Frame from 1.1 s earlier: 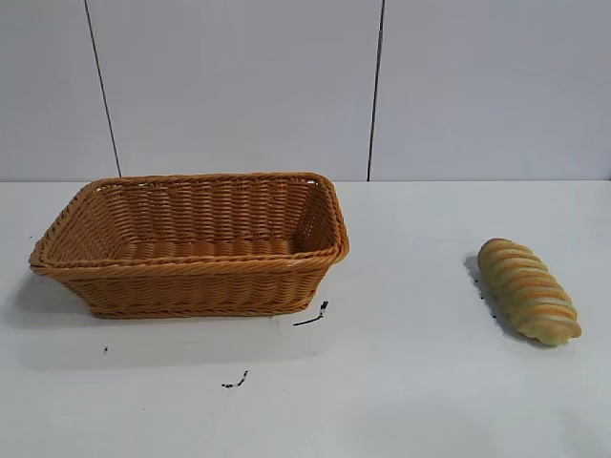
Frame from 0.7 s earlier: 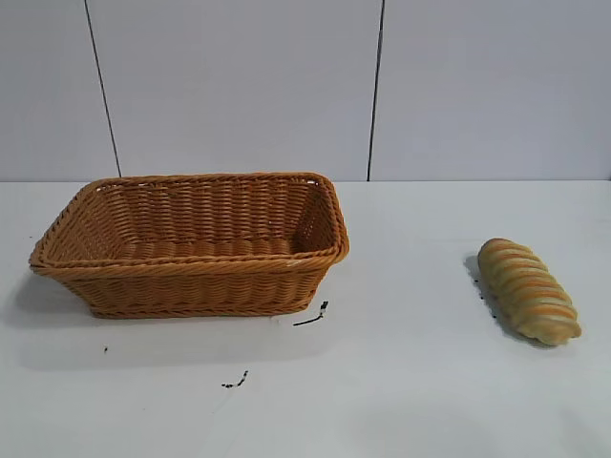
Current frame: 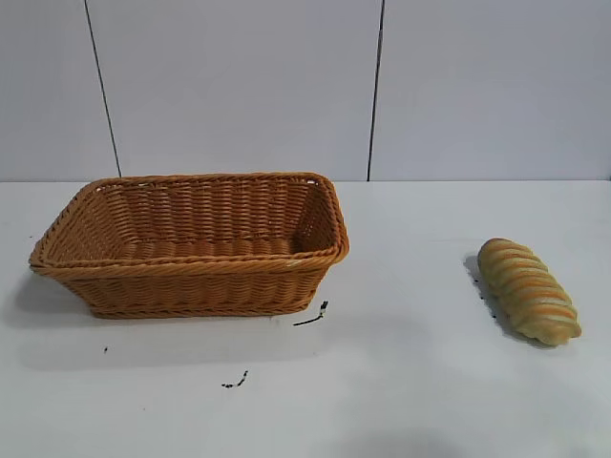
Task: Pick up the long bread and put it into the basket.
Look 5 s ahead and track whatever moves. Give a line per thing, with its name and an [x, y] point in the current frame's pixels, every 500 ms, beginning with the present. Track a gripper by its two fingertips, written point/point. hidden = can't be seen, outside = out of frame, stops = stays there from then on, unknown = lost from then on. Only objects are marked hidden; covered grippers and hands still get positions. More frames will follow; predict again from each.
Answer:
long ridged bread: [528, 291] [528, 291] [528, 291] [528, 291] [528, 291] [528, 291] [534, 276] [539, 201] [456, 128] [310, 121] [188, 129]
black robot gripper: outside outside [518, 216]/[609, 209] [484, 263]/[575, 259] [483, 278]/[572, 275] [478, 292]/[565, 287] [496, 281]/[559, 272] [516, 207]/[555, 193] [435, 141]/[470, 126] [295, 142]/[319, 127] [177, 157]/[192, 143]

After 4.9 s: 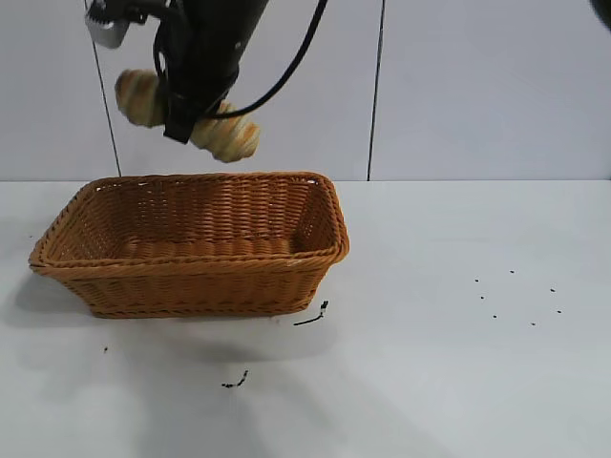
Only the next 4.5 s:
long ridged bread: [187, 115] [190, 202] [182, 234] [176, 243] stops
black robot gripper: [177, 142]/[192, 129] [181, 232]/[195, 218] [170, 242]/[191, 226] [149, 180]/[173, 166] [255, 118]/[318, 115] [429, 115]/[496, 117] [506, 109]/[555, 111] [579, 102]/[609, 105] outside outside

